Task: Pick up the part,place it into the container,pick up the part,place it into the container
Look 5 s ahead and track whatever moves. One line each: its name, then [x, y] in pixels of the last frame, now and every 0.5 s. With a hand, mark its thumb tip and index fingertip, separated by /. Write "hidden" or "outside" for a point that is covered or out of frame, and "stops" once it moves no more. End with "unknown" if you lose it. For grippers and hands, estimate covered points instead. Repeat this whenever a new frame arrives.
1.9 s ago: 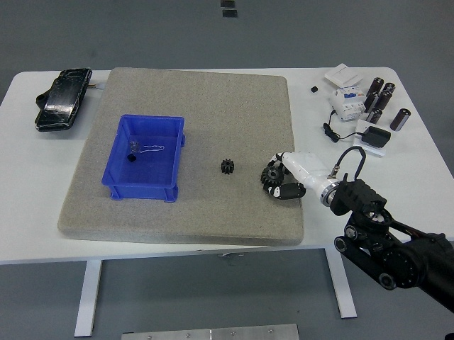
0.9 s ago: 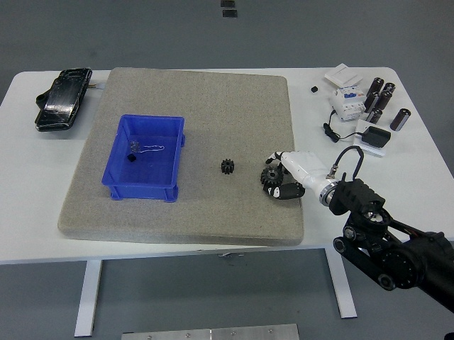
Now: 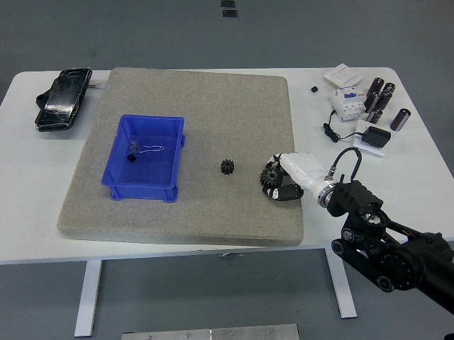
large black gear: [271, 177] [271, 175] [226, 153] [167, 151] [164, 156] [145, 171] [125, 177] stops
white five-fingered robot hand: [263, 188]/[266, 167] [263, 186]/[266, 165] [220, 166]/[220, 142] [166, 166]/[159, 139] [165, 167]/[157, 142] [156, 171]/[148, 145] [157, 156]/[148, 125] [196, 174]/[192, 149] [222, 175]/[219, 151] [222, 178]/[221, 158] [225, 174]/[223, 161]

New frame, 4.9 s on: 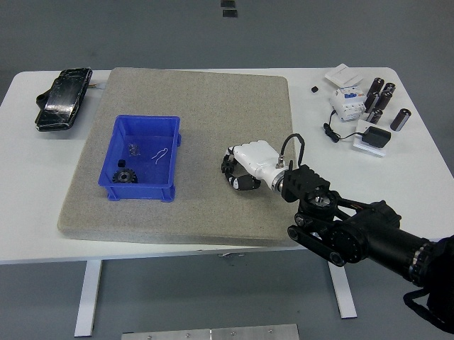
small black gear: [228, 166] [222, 167] [216, 168] [210, 170] [210, 170] [210, 170] [210, 170] [210, 170] [209, 170] [197, 164] [177, 157]
white five-fingered robot hand: [226, 174]/[224, 161] [222, 174]/[218, 161] [215, 172]/[210, 159] [201, 166]/[195, 153] [202, 171]/[198, 152] [205, 182]/[204, 154] [206, 181]/[205, 160] [211, 179]/[207, 164] [211, 177]/[205, 164] [199, 170]/[195, 157] [179, 164]/[175, 149]

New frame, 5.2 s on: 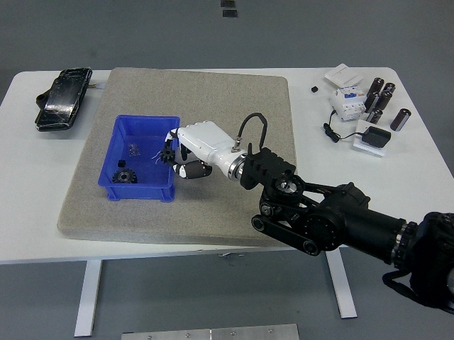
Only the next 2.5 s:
small black gear: [167, 155] [152, 164] [162, 180] stops
white five-fingered robot hand: [170, 162]/[166, 147] [154, 171]/[151, 155] [157, 164]/[155, 143] [170, 134]/[170, 113] [226, 112]/[229, 95] [267, 101]/[269, 88]

